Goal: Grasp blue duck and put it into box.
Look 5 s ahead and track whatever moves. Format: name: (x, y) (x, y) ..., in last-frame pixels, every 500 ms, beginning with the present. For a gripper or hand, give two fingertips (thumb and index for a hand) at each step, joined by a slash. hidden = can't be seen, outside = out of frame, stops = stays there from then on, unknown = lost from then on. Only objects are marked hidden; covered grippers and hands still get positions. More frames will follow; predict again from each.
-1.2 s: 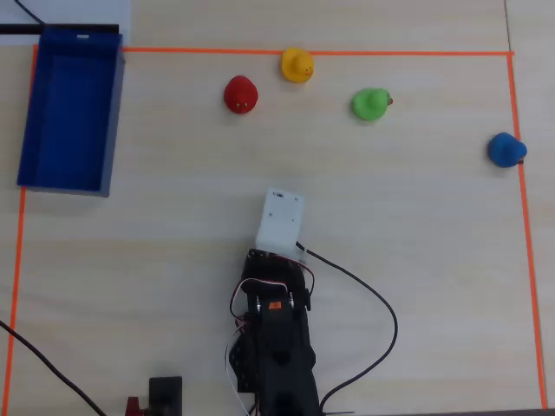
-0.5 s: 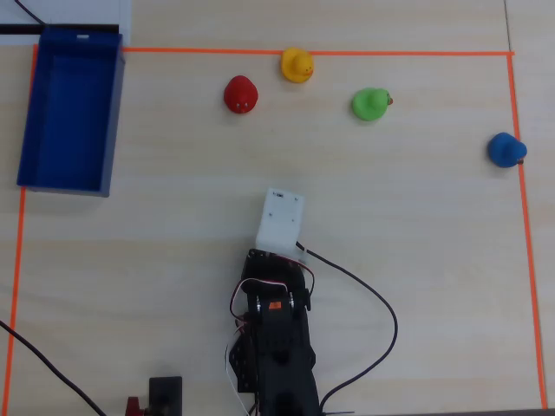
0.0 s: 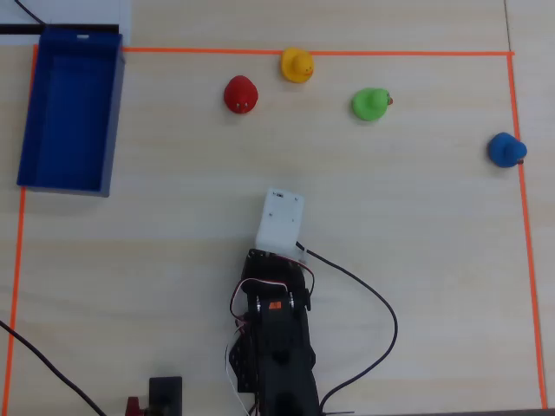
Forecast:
human hand: outside outside outside outside outside outside outside (0, 245)/(2, 201) (0, 233)/(10, 193) (0, 224)/(16, 185) (0, 223)/(12, 181)
gripper: (267, 256)/(267, 256) (267, 256)/(267, 256) (266, 256)/(266, 256) (262, 256)/(262, 256) (312, 206)/(293, 197) (498, 107)/(464, 72) (532, 134)/(505, 100) outside/(536, 112) outside/(538, 121) (528, 160)/(510, 126) (522, 152)/(507, 124)

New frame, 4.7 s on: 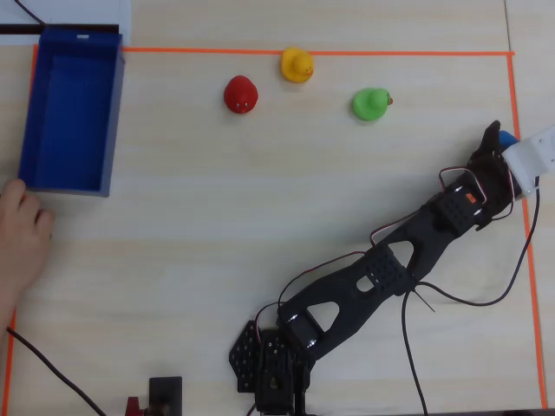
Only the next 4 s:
blue rubber duck: (506, 148) (504, 147) (403, 110) (252, 91) (74, 121) (46, 146) (69, 168) stops
gripper: (523, 155)/(506, 122) (522, 151)/(517, 142) (469, 123)/(468, 117) (259, 88)/(254, 83) (86, 118)/(80, 114) (61, 144)/(49, 138) (96, 121)/(93, 119) (214, 163)/(213, 163) (259, 219)/(259, 219)

